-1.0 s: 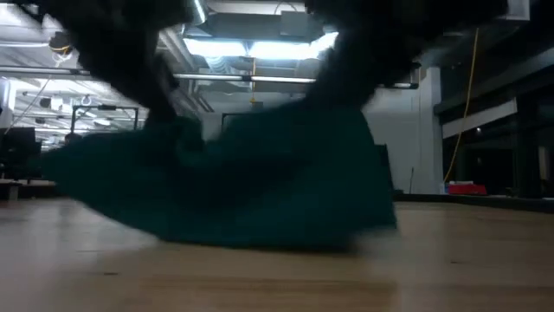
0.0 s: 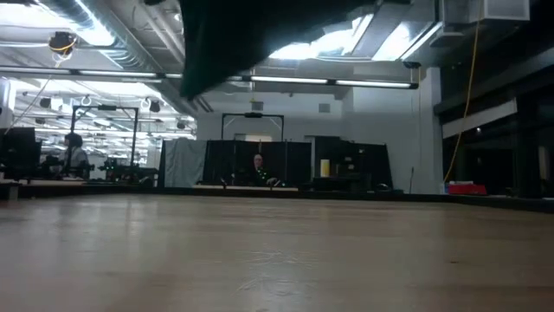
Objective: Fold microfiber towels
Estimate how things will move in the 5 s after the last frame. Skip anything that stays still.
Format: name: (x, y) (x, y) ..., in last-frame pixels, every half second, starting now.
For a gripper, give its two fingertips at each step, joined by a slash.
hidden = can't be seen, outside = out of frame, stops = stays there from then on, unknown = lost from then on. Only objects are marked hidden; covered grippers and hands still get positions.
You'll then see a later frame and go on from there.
green microfiber towel: (255, 17) (259, 79) (263, 140) (258, 139) (247, 95) (260, 147) (267, 192) (263, 196) (263, 196) (235, 199) (199, 200)
robot's left gripper: outside outside (217, 119)/(217, 119) (253, 135)/(253, 134) (190, 77)/(190, 77) (229, 116)/(235, 108) (218, 79)/(224, 70) (230, 132)/(237, 127) (238, 195)/(243, 193) (219, 220)/(220, 220) (171, 186)/(174, 185)
robot's right gripper: outside outside (294, 91)/(294, 92) (286, 128)/(286, 129) (288, 4)/(288, 4) (268, 62)/(268, 87) (291, 139)/(299, 156) (294, 136)/(298, 147) (306, 164)/(309, 169) (297, 144)/(300, 154) (300, 106)/(303, 115)

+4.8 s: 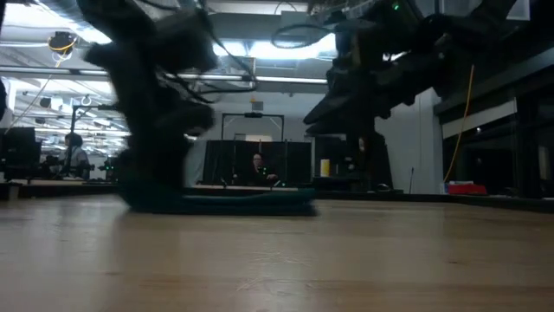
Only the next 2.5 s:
green microfiber towel: (215, 201) (177, 199) stops
robot's left gripper: (179, 216)/(180, 216) (209, 115)/(215, 107) outside (176, 61)/(175, 59) (170, 107)/(170, 106) (172, 101)/(172, 100)
robot's right gripper: (300, 121)/(303, 131) (302, 58)/(304, 76) outside (417, 53)/(414, 56) (422, 93)/(418, 96) (419, 87)/(417, 89)

